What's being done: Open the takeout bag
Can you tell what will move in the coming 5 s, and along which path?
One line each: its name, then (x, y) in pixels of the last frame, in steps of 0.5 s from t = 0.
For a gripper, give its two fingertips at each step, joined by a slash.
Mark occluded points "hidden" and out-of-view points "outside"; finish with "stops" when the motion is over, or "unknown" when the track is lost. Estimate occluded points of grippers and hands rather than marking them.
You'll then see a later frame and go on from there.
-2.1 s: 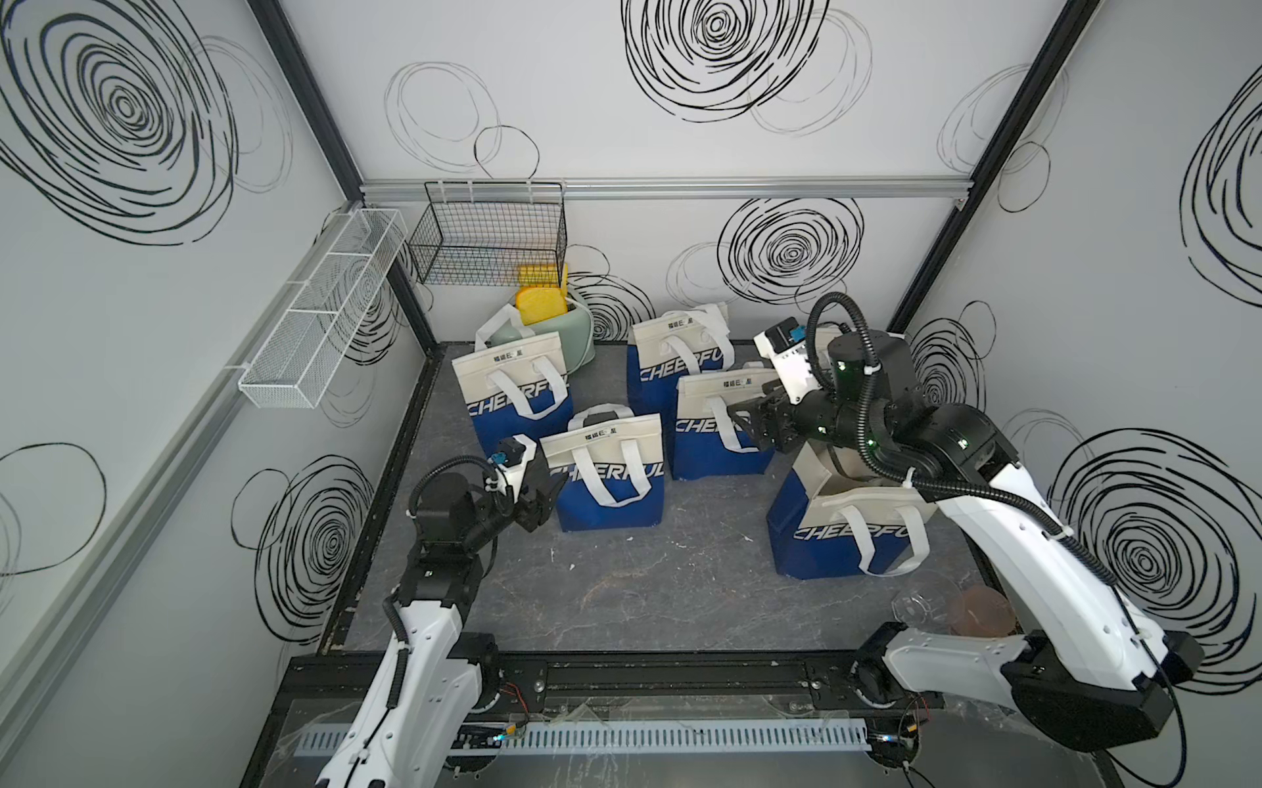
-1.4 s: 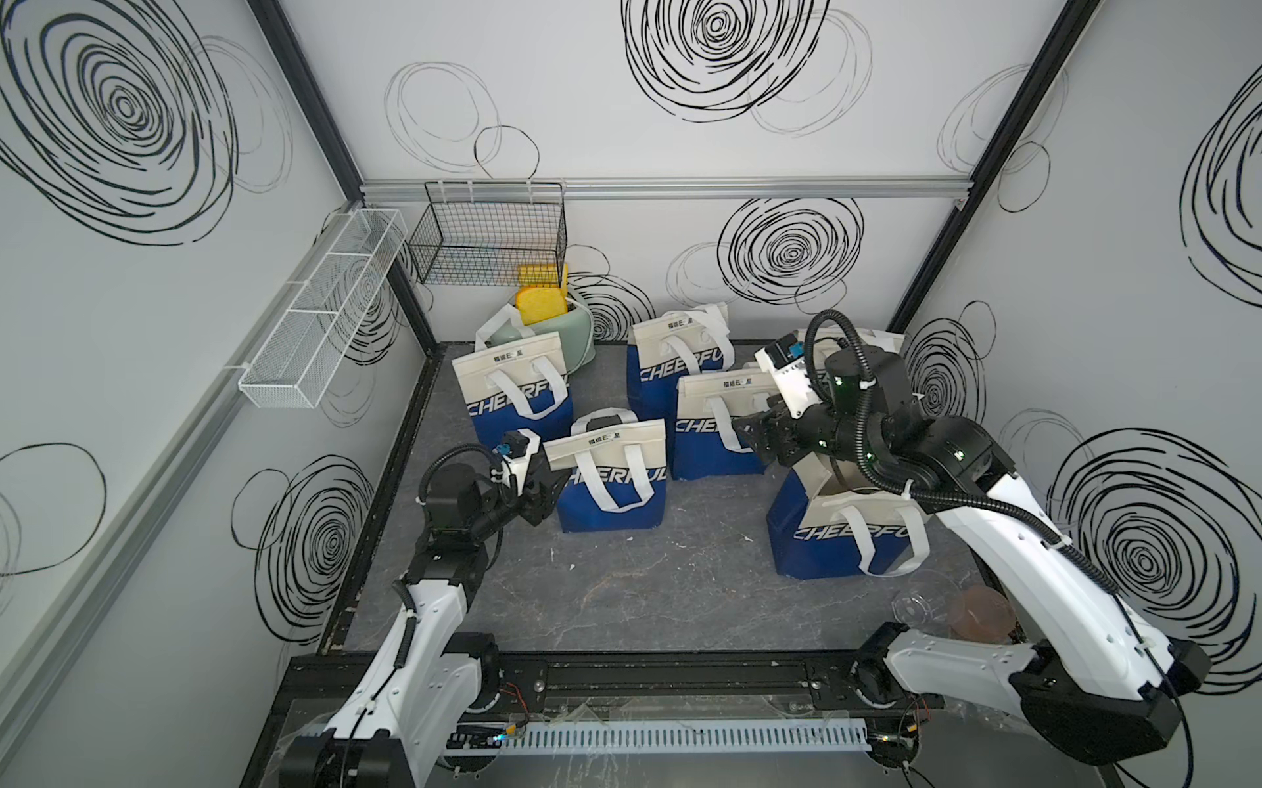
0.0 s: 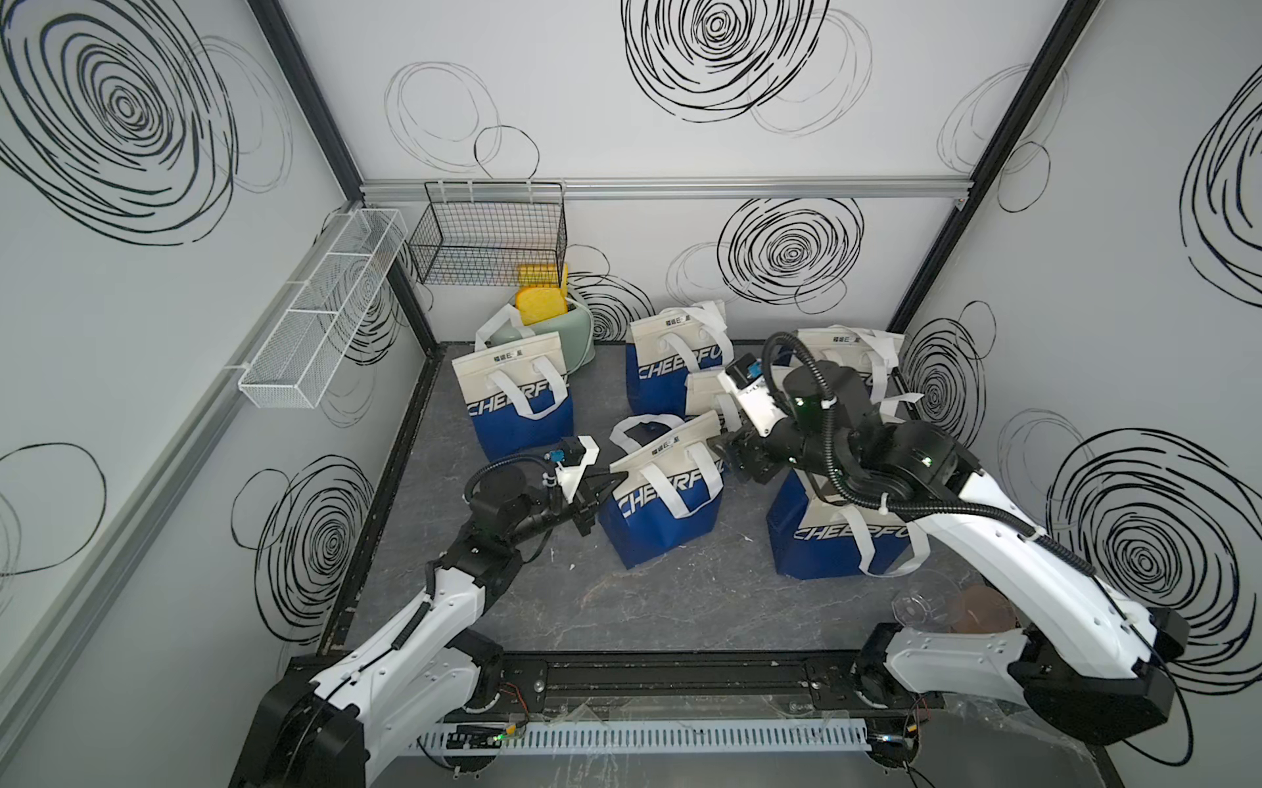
blue and white takeout bag: (661, 492) (669, 499) (676, 504) (676, 504) (676, 504) (676, 504) (683, 505) (690, 506) (701, 502) (707, 504) (710, 510)
left gripper: (627, 473)/(621, 481) (626, 489)/(619, 499) (628, 506)/(620, 517) (639, 518)/(631, 528) (643, 514)/(635, 524) (651, 514)/(643, 522) (656, 506)/(648, 515) (661, 498)/(653, 508) stops
right gripper: (714, 441)/(728, 457) (695, 449)/(709, 466) (680, 454)/(694, 472) (678, 449)/(692, 469) (678, 449)/(692, 469) (678, 447)/(692, 467) (675, 474)/(688, 491) (672, 500)/(684, 514) (694, 479)/(707, 493) (703, 465)/(716, 479) (700, 457)/(714, 473)

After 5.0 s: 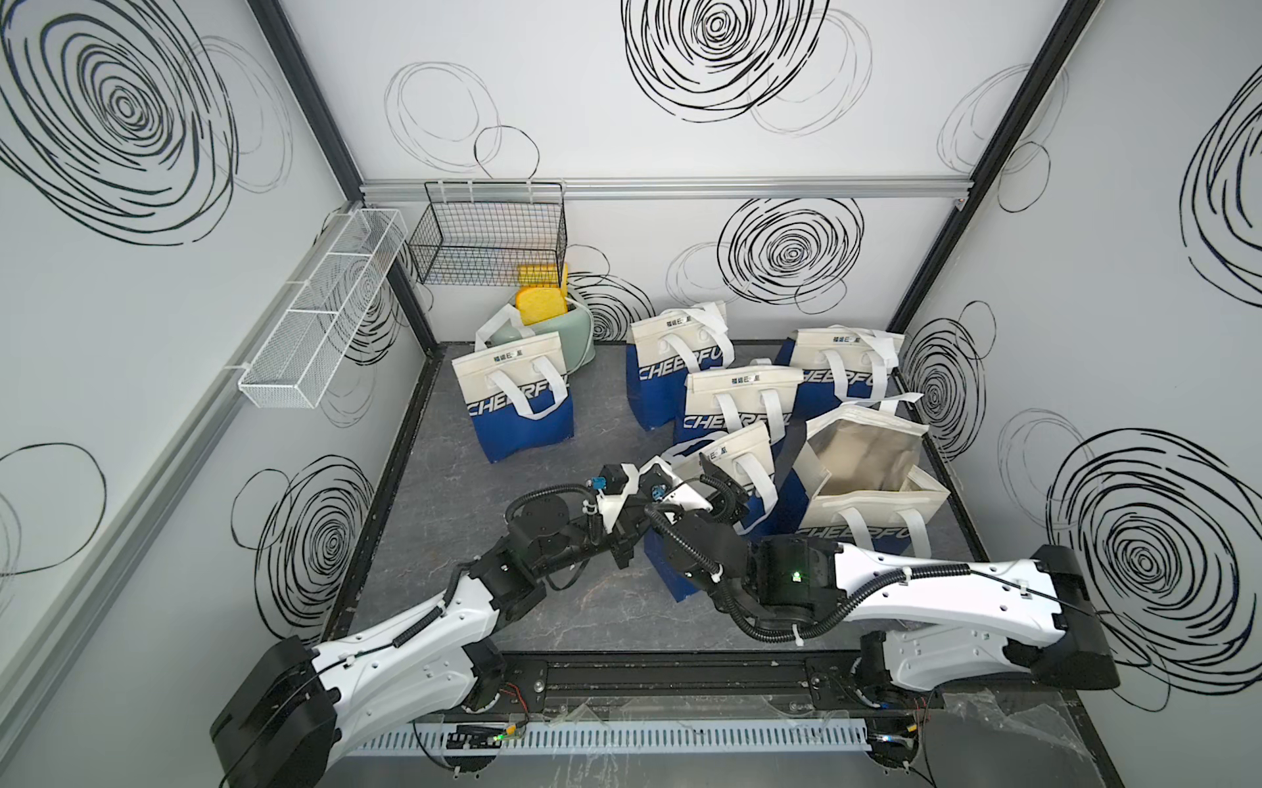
blue and white takeout bag: (710, 510) (700, 508) (695, 492) (685, 490) (681, 493) (679, 497) stops
right gripper: (700, 457)/(714, 473) (677, 477)/(689, 490) (682, 472)/(694, 485) (685, 458)/(695, 471) (684, 480)/(695, 495) (673, 494)/(685, 510) (668, 489)/(680, 505) (679, 481)/(691, 496) (686, 479)/(698, 493) (678, 503)/(690, 515) (671, 511)/(683, 523)

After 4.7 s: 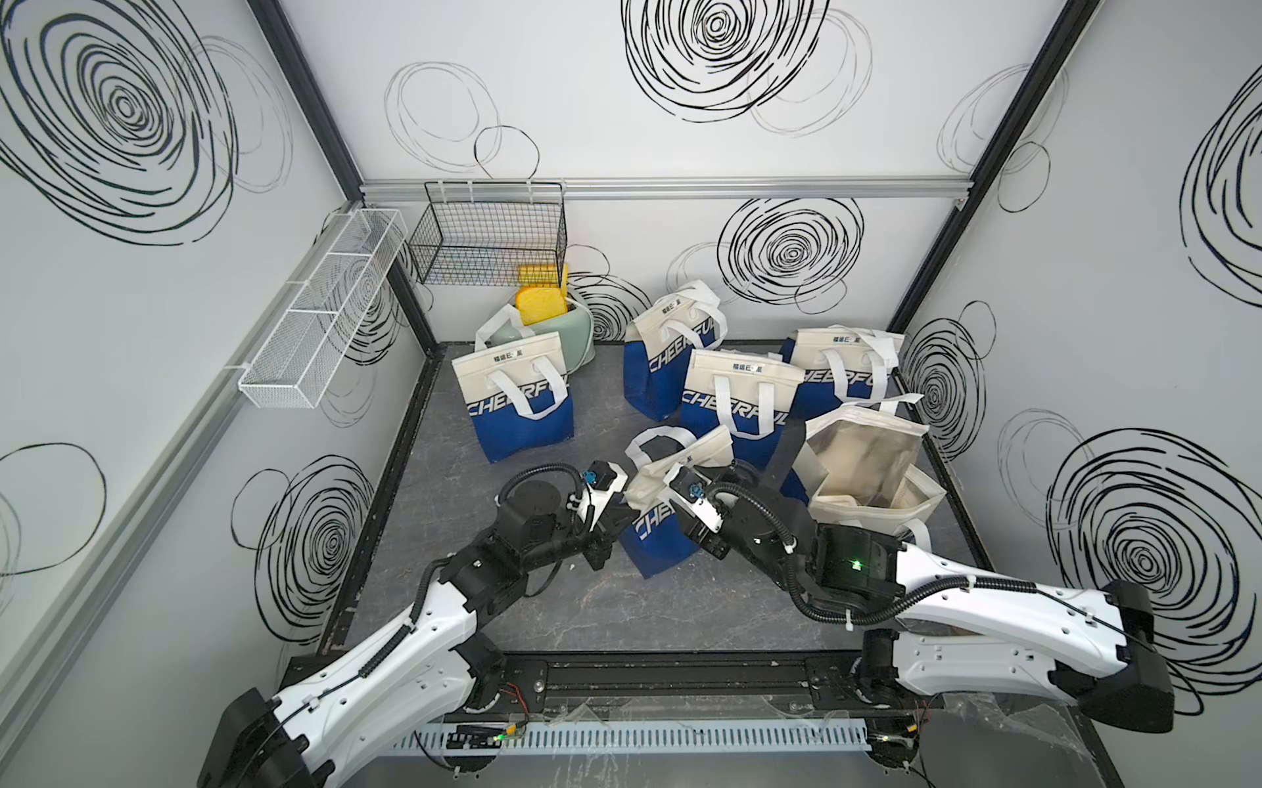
blue and white takeout bag: (674, 502) (674, 502) (674, 502) (675, 503) (676, 504) (670, 495) (665, 469) (658, 447) (663, 481) (666, 496) (663, 494)
left gripper: (641, 510)/(635, 518) (641, 510)/(635, 518) (641, 510)/(635, 518) (641, 512)/(635, 520) (641, 514)/(635, 522) (638, 502)/(632, 510) (634, 484)/(628, 492) (630, 484)/(624, 492) stops
right gripper: (674, 512)/(686, 524) (669, 511)/(681, 522) (668, 510)/(680, 522) (670, 515)/(682, 526) (670, 517)/(682, 529) (663, 506)/(675, 518) (662, 469)/(672, 479) (664, 436)/(672, 446) (670, 443)/(679, 452) (667, 459)/(679, 469) (661, 480)/(673, 492)

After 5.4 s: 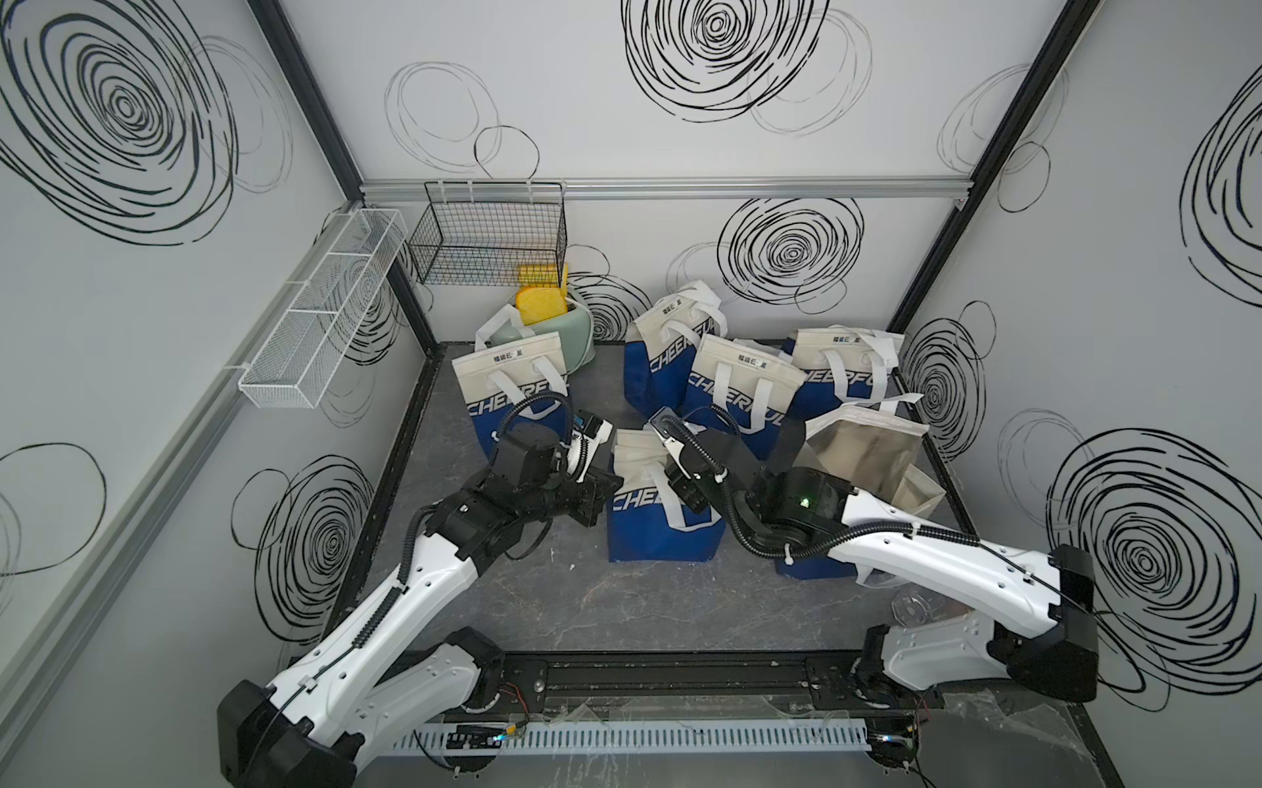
blue and white takeout bag: (663, 494) (661, 496) (658, 485) (651, 481) (640, 487) (637, 496) (646, 502) (649, 501) (651, 502) (653, 504) (657, 494)
left gripper: (623, 477)/(617, 487) (622, 476)/(616, 485) (619, 471)/(613, 481) (606, 463)/(600, 473) (593, 461)/(588, 471) (592, 469)/(587, 478) (602, 475)/(596, 483) stops
right gripper: (665, 469)/(676, 481) (662, 468)/(674, 479) (662, 460)/(674, 472) (676, 431)/(687, 447) (694, 404)/(707, 424) (681, 431)/(697, 451) (642, 492)/(654, 507) (643, 477)/(659, 481) (650, 459)/(668, 451) (651, 457)/(666, 449) (653, 439)/(665, 435)

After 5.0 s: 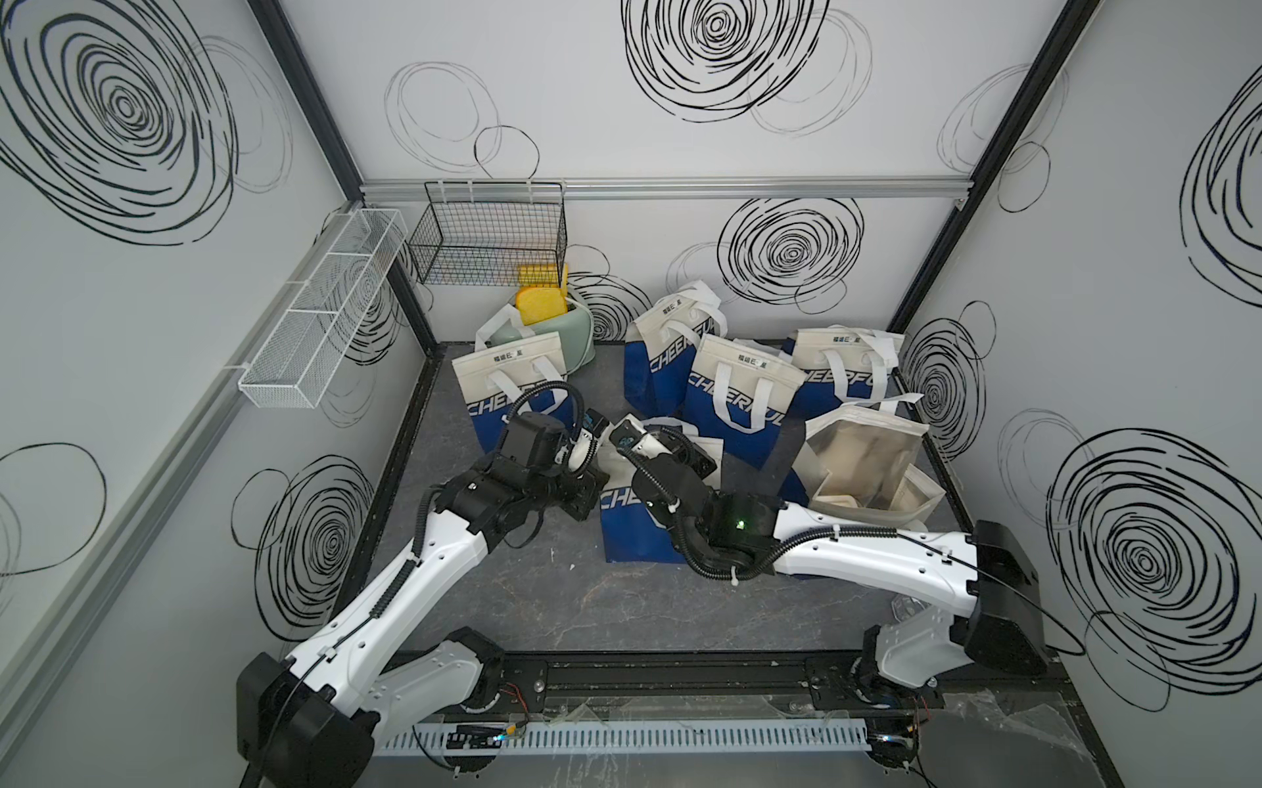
blue and white takeout bag: (657, 494) (652, 482) (651, 474) (656, 473) (672, 460) (664, 471) (649, 500) (648, 511) stops
left gripper: (609, 473)/(603, 483) (602, 463)/(596, 473) (596, 452)/(588, 469) (593, 439)/(580, 475) (580, 443)/(568, 488) (560, 439)/(552, 478) (555, 411)/(545, 445) (555, 389)/(546, 421) (529, 366)/(531, 404) (513, 383)/(518, 413) (514, 396)/(512, 420)
right gripper: (653, 439)/(665, 435) (654, 442)/(665, 444) (664, 436)/(673, 442) (688, 418)/(694, 426) (713, 403)/(717, 410) (706, 413)/(711, 420) (670, 432)/(680, 441) (654, 423)/(671, 437) (686, 379)/(709, 402) (726, 366)/(745, 396) (719, 359)/(737, 392)

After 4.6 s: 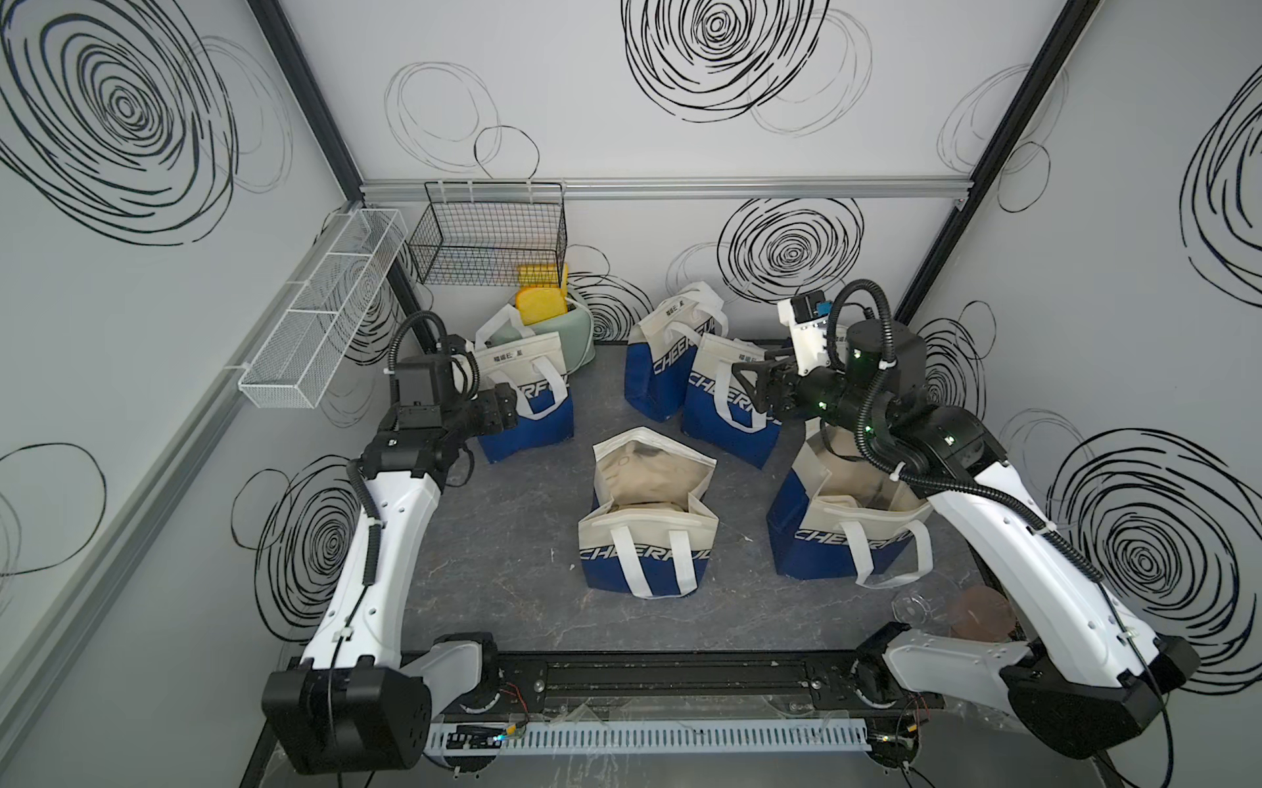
blue and white takeout bag: (515, 394) (515, 394) (515, 394) (515, 394) (515, 394) (521, 394) (537, 388) (561, 377) (589, 370) (609, 380) (614, 384)
left gripper: (513, 388)/(517, 416) (515, 398)/(511, 422) (488, 404)/(484, 429) (477, 396)/(472, 420) (483, 397)/(474, 420) (496, 391)/(486, 410) (515, 378)/(507, 396) (538, 363)/(529, 381) (563, 352)/(555, 370) (575, 375)/(567, 389) (580, 376)/(571, 390)
right gripper: (732, 366)/(749, 398) (716, 357)/(734, 390) (711, 372)/(724, 406) (714, 370)/(725, 405) (707, 367)/(720, 398) (699, 362)/(713, 391) (671, 366)/(686, 393) (625, 381)/(640, 402) (580, 394)/(598, 408) (568, 332)/(585, 363) (576, 342)/(591, 367)

